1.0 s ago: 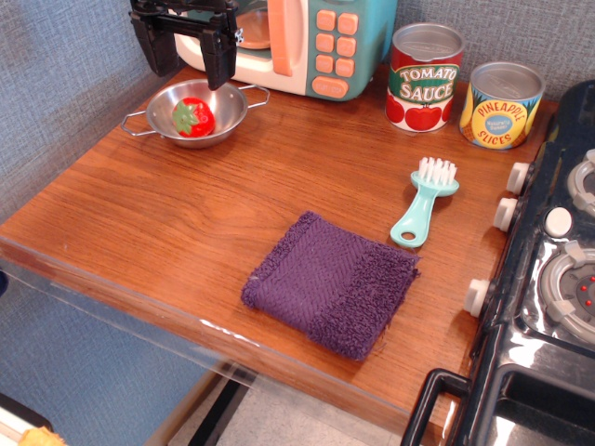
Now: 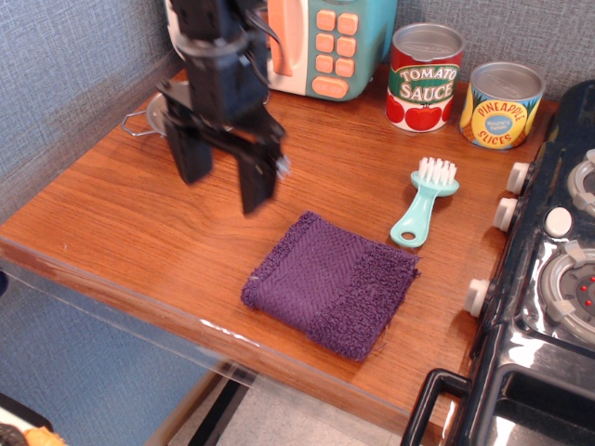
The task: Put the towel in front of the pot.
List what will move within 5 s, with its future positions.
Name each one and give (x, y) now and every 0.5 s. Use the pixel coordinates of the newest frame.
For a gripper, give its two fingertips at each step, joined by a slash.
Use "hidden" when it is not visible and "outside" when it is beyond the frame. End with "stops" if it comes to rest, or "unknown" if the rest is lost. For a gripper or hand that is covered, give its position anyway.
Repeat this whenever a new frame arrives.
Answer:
purple towel: (331, 284) (331, 284) (331, 284) (331, 284) (332, 283) (333, 269) (261, 240) (199, 219) (167, 208) (151, 208) (141, 208)
black robot gripper: (193, 181)/(255, 211) (231, 256)/(298, 289) (271, 279)/(339, 310) (285, 272)/(352, 305) (295, 274)/(360, 306) (297, 262)/(361, 294) (227, 235)/(287, 260) (161, 211)/(218, 230) (127, 201)/(178, 219) (111, 180)/(162, 200) (101, 168)/(152, 189)

